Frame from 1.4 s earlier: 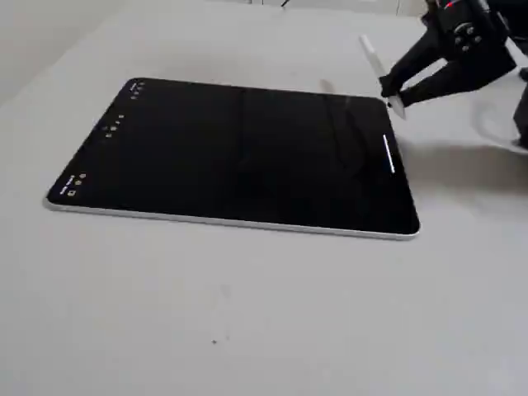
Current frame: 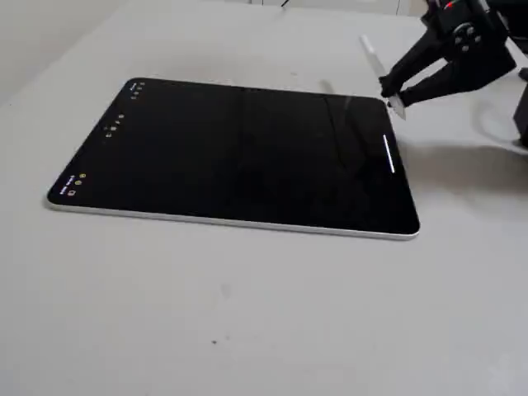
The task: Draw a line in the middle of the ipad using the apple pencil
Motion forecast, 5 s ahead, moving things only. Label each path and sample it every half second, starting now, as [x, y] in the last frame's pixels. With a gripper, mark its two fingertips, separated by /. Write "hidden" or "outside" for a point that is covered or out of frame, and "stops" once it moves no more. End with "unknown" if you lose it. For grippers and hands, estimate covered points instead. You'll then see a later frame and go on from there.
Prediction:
white Apple Pencil: [382, 74] [365, 50] [349, 26] [328, 2] [238, 10] [169, 34] [154, 44] [142, 53] [143, 53] [158, 52] [184, 52]
black robot gripper: [384, 88]/[398, 101] [367, 68]/[378, 73] [350, 48]/[358, 45] [326, 21]/[333, 17] [238, 38]/[243, 32] [172, 68]/[177, 61] [159, 82]/[165, 74] [148, 93]/[154, 85] [150, 92]/[156, 84] [164, 94]/[170, 86] [190, 96]/[196, 88]

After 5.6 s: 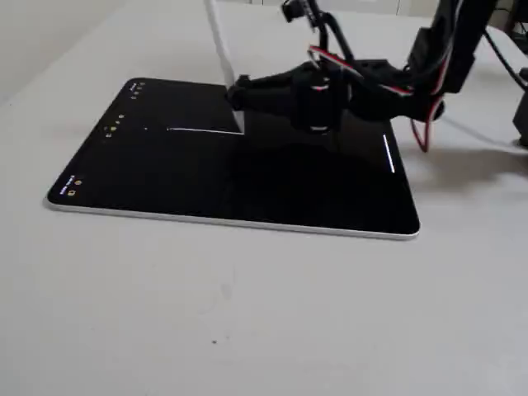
white Apple Pencil: [224, 54] [245, 55] [245, 55] [245, 55] [245, 55] [246, 52] [249, 30] [268, 8] [290, 0] hidden [384, 2]
black robot gripper: [229, 100]/[234, 92] [251, 102]/[257, 94] [251, 102]/[257, 94] [251, 102]/[257, 94] [251, 102]/[257, 94] [250, 95]/[256, 87] [251, 63]/[257, 57] [266, 23]/[274, 19] [287, 1]/[296, 0] outside [387, 4]/[401, 17]

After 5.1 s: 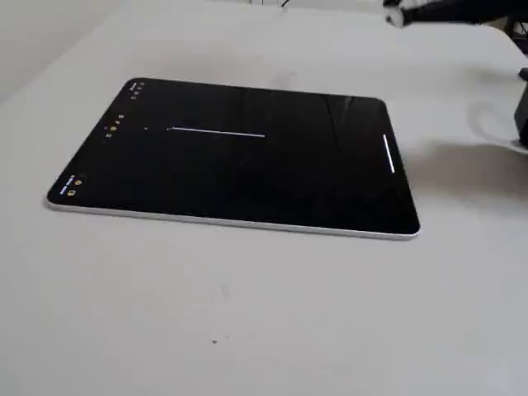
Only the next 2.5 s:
white Apple Pencil: [384, 2] [383, 59] [383, 74] stops
black robot gripper: [387, 4]/[401, 17] [384, 68]/[398, 82] [384, 86]/[398, 99] stops

